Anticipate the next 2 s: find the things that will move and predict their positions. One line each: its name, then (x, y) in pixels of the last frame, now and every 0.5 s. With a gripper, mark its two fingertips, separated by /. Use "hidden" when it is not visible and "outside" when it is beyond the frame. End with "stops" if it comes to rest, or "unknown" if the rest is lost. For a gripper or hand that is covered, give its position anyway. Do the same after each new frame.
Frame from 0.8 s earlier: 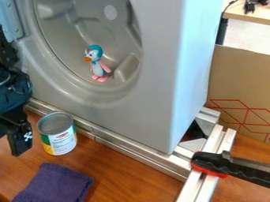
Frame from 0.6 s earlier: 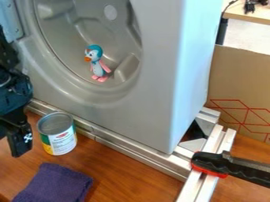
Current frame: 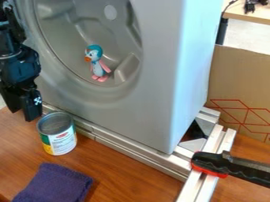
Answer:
tin can with white, green and yellow label: (57, 134) (57, 134) (62, 137) (73, 145) (84, 154)
black robot gripper: (33, 119)/(15, 110) (38, 123)/(20, 115) (48, 130)/(30, 122) (65, 139)/(46, 132) (82, 149)/(62, 143)

